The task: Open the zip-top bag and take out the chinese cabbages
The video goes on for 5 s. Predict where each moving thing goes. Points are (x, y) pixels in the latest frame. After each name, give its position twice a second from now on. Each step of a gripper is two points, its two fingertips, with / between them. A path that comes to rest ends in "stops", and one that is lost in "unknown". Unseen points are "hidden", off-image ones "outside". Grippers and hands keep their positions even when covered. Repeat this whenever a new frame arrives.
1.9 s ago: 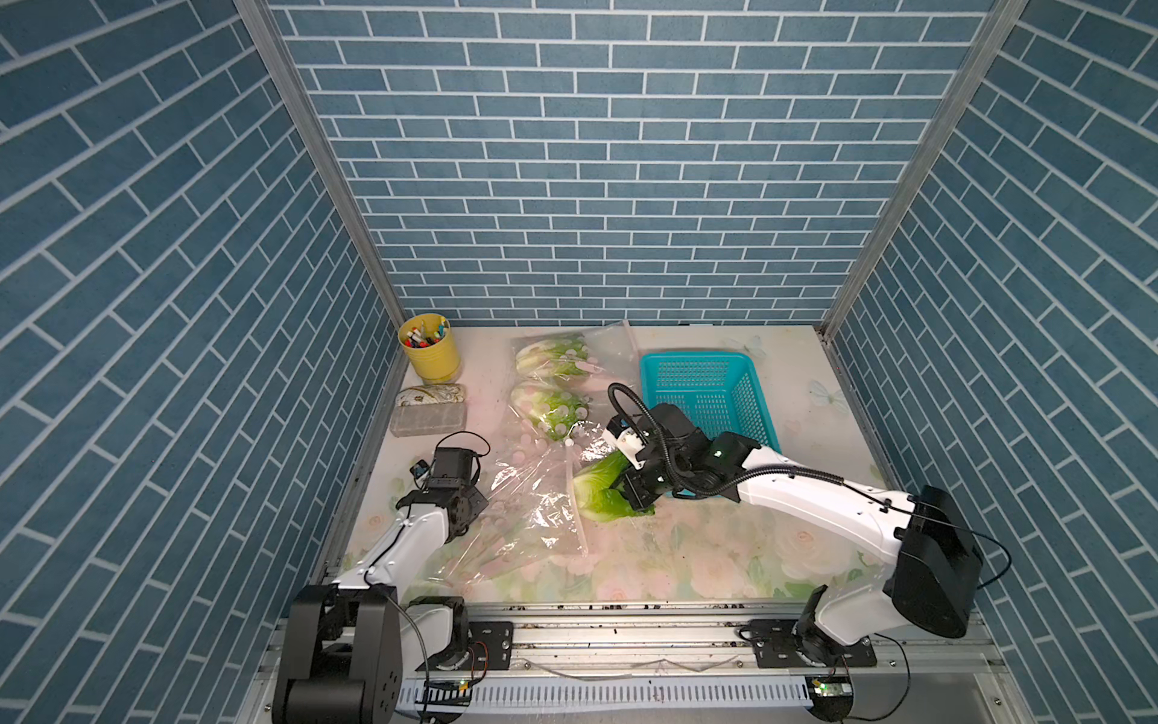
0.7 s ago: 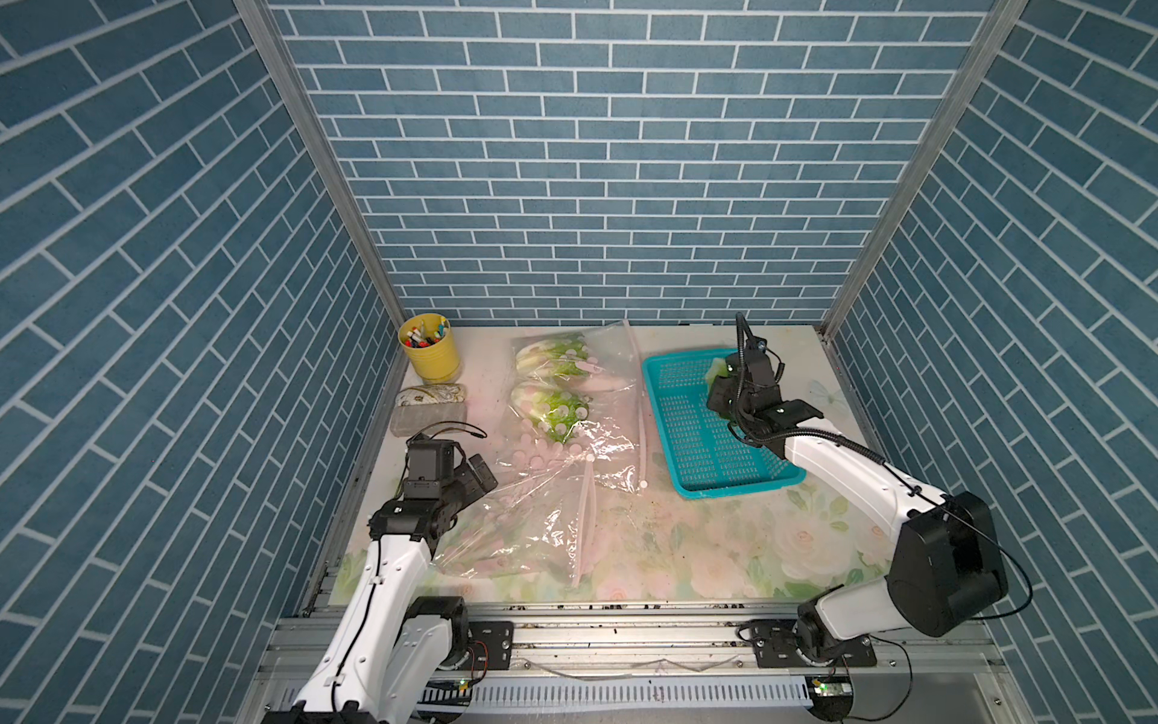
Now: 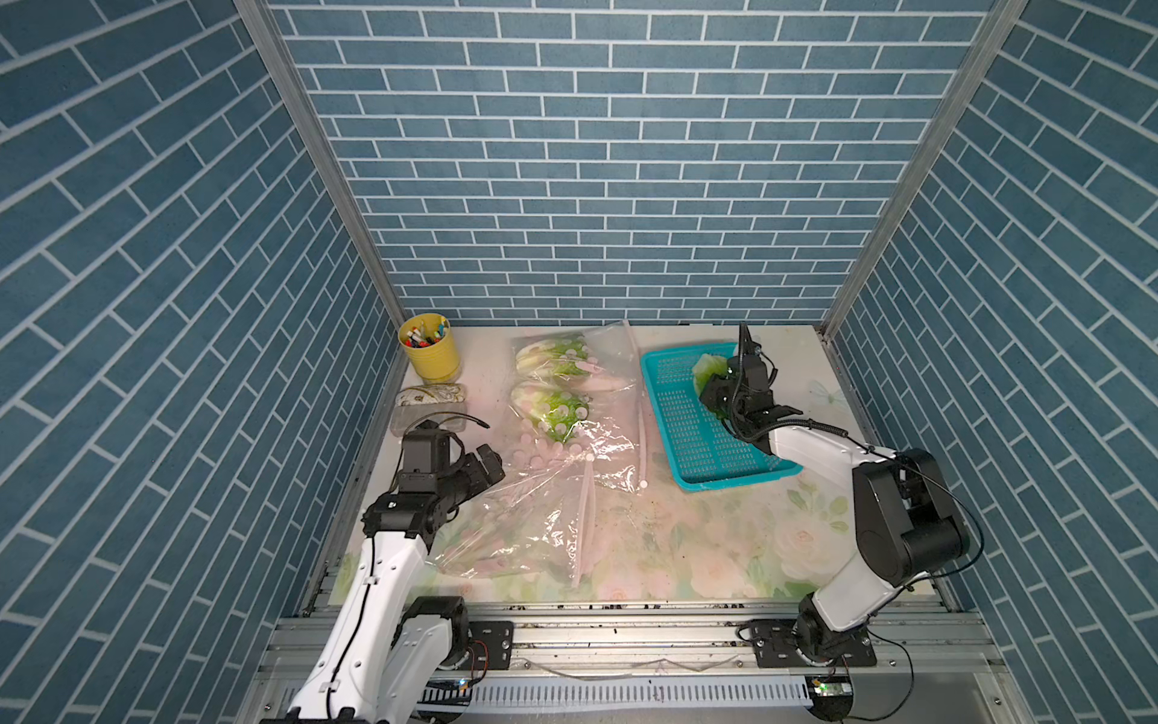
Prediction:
clear zip-top bag: (521, 521) (521, 521) (521, 521) (521, 521) (521, 521) (524, 526) (526, 530) (528, 534) (531, 537) (535, 540) (541, 544)
robot's left gripper: (458, 483)/(499, 459) (464, 482)/(505, 459) (469, 480)/(510, 458) (474, 480)/(517, 461) (517, 453)/(563, 450) (572, 445)/(613, 437) (607, 459)/(647, 445) (623, 459)/(644, 452) (610, 469)/(619, 467) (589, 473)/(629, 456) (609, 488)/(640, 462)
robot's right gripper: (713, 381)/(715, 382) (706, 389)/(722, 396) (702, 390)/(732, 402) (707, 402)/(747, 417) (733, 397)/(764, 406) (745, 418)/(772, 420) (740, 420)/(771, 420) (737, 429)/(765, 429) (734, 431)/(758, 430) (725, 434)/(752, 432) (723, 438)/(751, 436)

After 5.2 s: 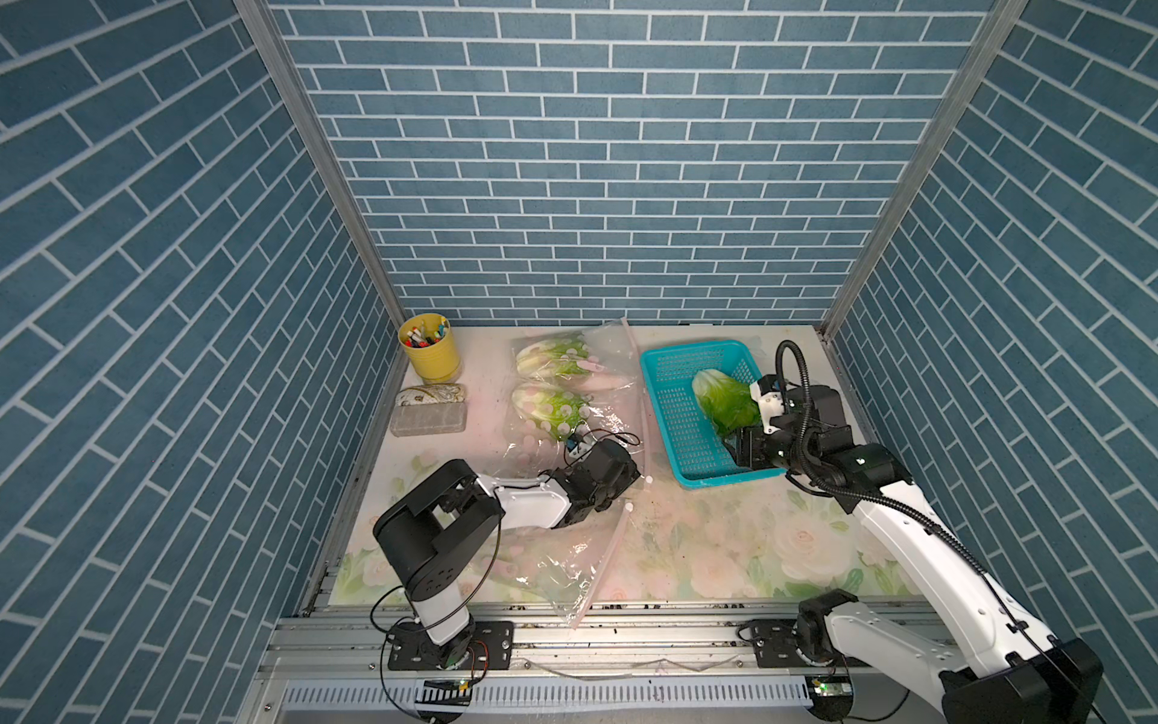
chinese cabbage: (550, 409) (547, 406) (541, 409) (531, 422) (531, 425) (537, 424) (548, 428) stops
pink-dotted zip-top bag: (575, 431) (569, 428) (554, 427) (539, 436) (536, 440) (537, 440) (545, 444) stops
robot's left gripper: (613, 484)/(634, 464) (606, 465)/(607, 464) (558, 444)/(559, 444) (529, 462)/(529, 462) (530, 463)/(531, 463) (489, 468)/(531, 447) (517, 446)/(551, 471) (563, 454)/(572, 475) (561, 439)/(570, 464) (566, 433)/(574, 455) (574, 443)/(574, 444)
robot's right gripper: (723, 439)/(749, 437) (723, 441)/(748, 438) (657, 461)/(682, 438) (574, 492)/(580, 464) (549, 479)/(551, 470) (568, 448)/(568, 447) (585, 444)/(585, 443) (587, 448)/(588, 447) (588, 454)/(588, 454) stops

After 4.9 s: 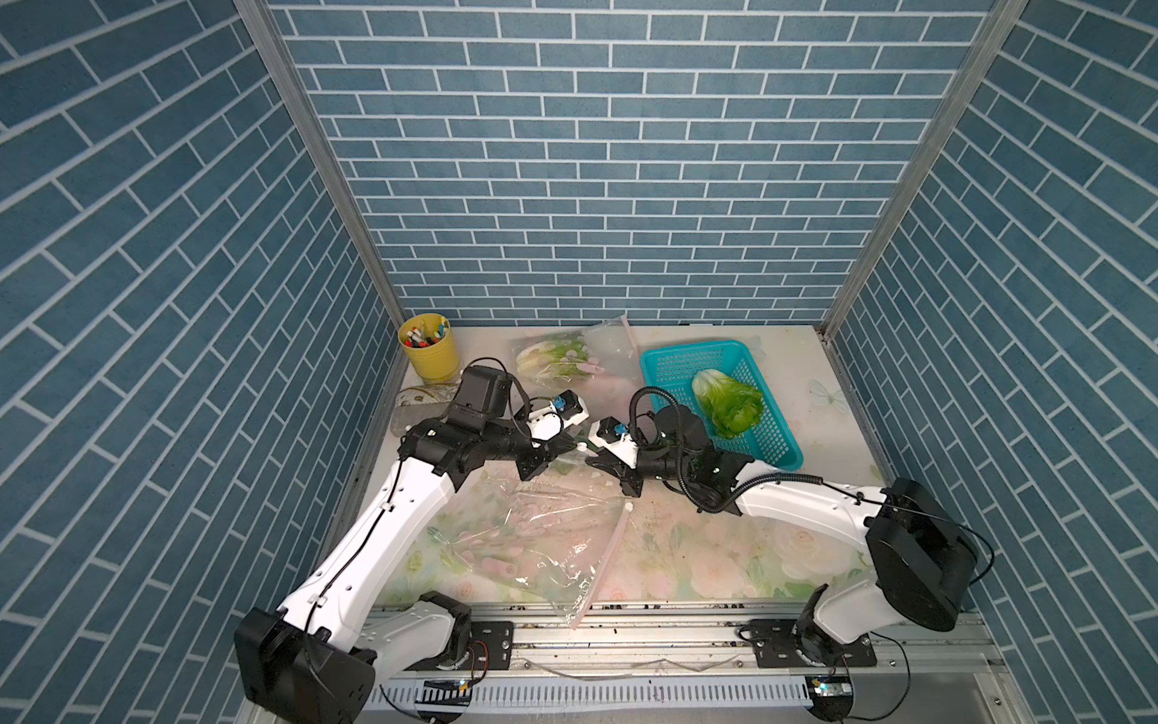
robot's left gripper: (572, 440)/(575, 447) (573, 453)/(573, 454) (572, 463)/(573, 463) (572, 464)/(573, 465) (572, 464)/(573, 465) (570, 462)/(571, 463) (554, 454)/(555, 455) (531, 442)/(531, 442) stops
robot's right gripper: (587, 461)/(587, 460) (585, 467)/(591, 446) (582, 466)/(584, 455) (578, 472)/(581, 452) (576, 467)/(577, 459) (577, 464)/(577, 461) (581, 465)/(581, 462) (590, 476)/(591, 473) (602, 484)/(602, 481) (611, 491)/(611, 487) (618, 495)/(619, 492)

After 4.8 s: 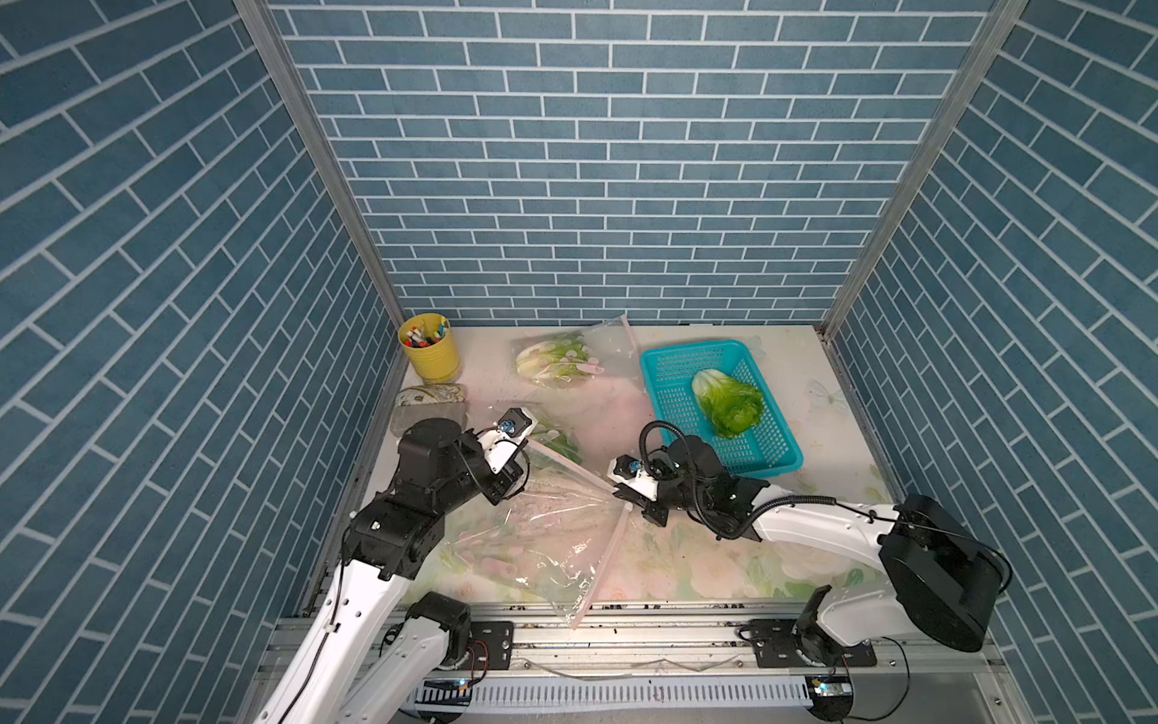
pink-dotted zip-top bag: (541, 460) (541, 460) (541, 460) (541, 460) (541, 460) (541, 460) (541, 458) (534, 451) (530, 447) stops
robot's left gripper: (524, 441)/(525, 441) (525, 442)/(525, 443) (525, 442)/(526, 443) (531, 450)/(531, 450) (532, 451)/(533, 451) (537, 452)/(537, 452) (546, 459)/(546, 460) (488, 395)/(536, 413) (471, 388)/(490, 384) (496, 417)/(502, 415) (502, 422)/(503, 422)
robot's right gripper: (616, 493)/(617, 490) (620, 496)/(621, 493) (623, 507)/(627, 491) (629, 484)/(629, 483) (600, 486)/(600, 485) (587, 485)/(587, 485) (564, 471)/(578, 454) (570, 451)/(593, 436) (567, 437)/(586, 429) (554, 430)/(575, 424) (545, 431)/(564, 425)

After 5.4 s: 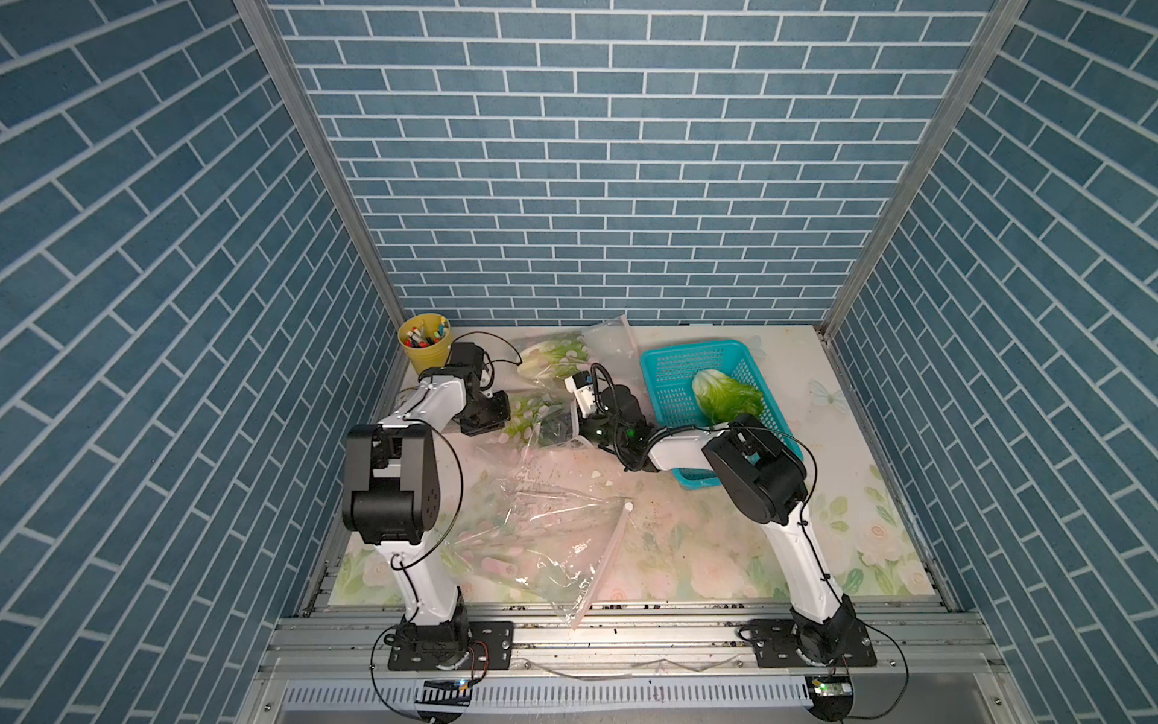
chinese cabbage: (528, 422) (530, 407) (528, 402) (515, 408) (511, 407) (511, 406) (526, 409) (537, 420) (544, 419) stops
pink-dotted zip-top bag: (523, 438) (519, 425) (516, 422) (516, 428) (512, 425) (515, 424) (526, 428) (535, 436) (540, 434) stops
robot's left gripper: (503, 425)/(504, 425) (508, 430)/(509, 429) (513, 433)/(513, 432) (473, 411)/(515, 401) (480, 391)/(496, 386) (482, 381)/(482, 381) (500, 391)/(500, 391) (513, 406)/(513, 406) (518, 411)/(519, 411) (522, 417)/(523, 417) (505, 427)/(529, 425)
robot's right gripper: (536, 426)/(552, 421) (526, 416)/(541, 412) (527, 409)/(527, 409) (551, 434)/(551, 434) (537, 421)/(549, 418) (539, 424)/(556, 421) (541, 421)/(558, 418) (549, 434)/(567, 427) (543, 424)/(562, 414) (539, 412)/(554, 407) (551, 415)/(552, 415)

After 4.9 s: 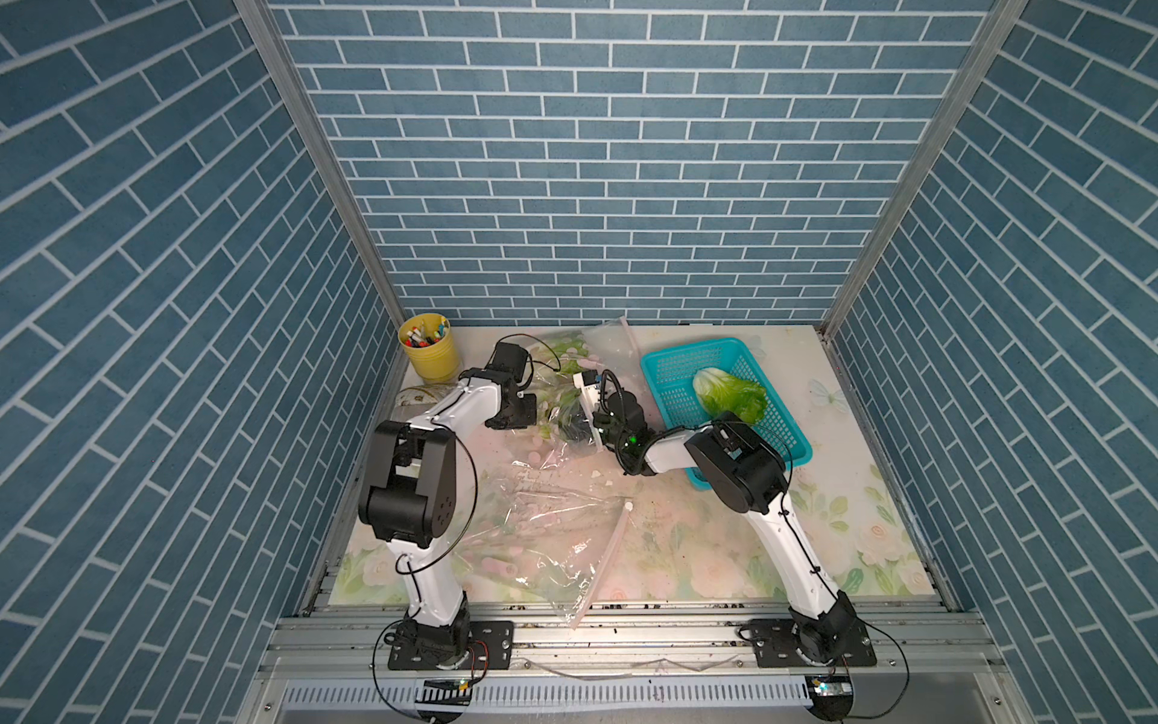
chinese cabbage: (550, 413) (555, 422) (554, 395) (550, 391) (552, 405) (561, 426) (581, 436) (619, 434) (672, 397) (697, 385) (693, 395)
pink-dotted zip-top bag: (545, 427) (554, 434) (559, 414) (558, 411) (551, 415) (531, 424) (519, 428) (500, 436) stops
robot's left gripper: (518, 421)/(523, 421) (481, 453)/(520, 432) (510, 448)/(533, 422) (523, 447)/(536, 428) (516, 433)/(516, 432) (461, 441)/(461, 440) (431, 454)/(432, 453) (411, 466)/(411, 465) (413, 470)/(416, 465) (402, 467)/(438, 431) (410, 460)/(449, 428)
robot's right gripper: (547, 413)/(548, 413) (560, 420)/(561, 419) (559, 394)/(560, 394) (556, 390)/(557, 390) (554, 401)/(555, 400) (567, 426)/(568, 425) (581, 431)/(583, 430) (619, 437)/(620, 437) (663, 400)/(665, 399) (696, 373)/(698, 374) (689, 383)/(690, 384)

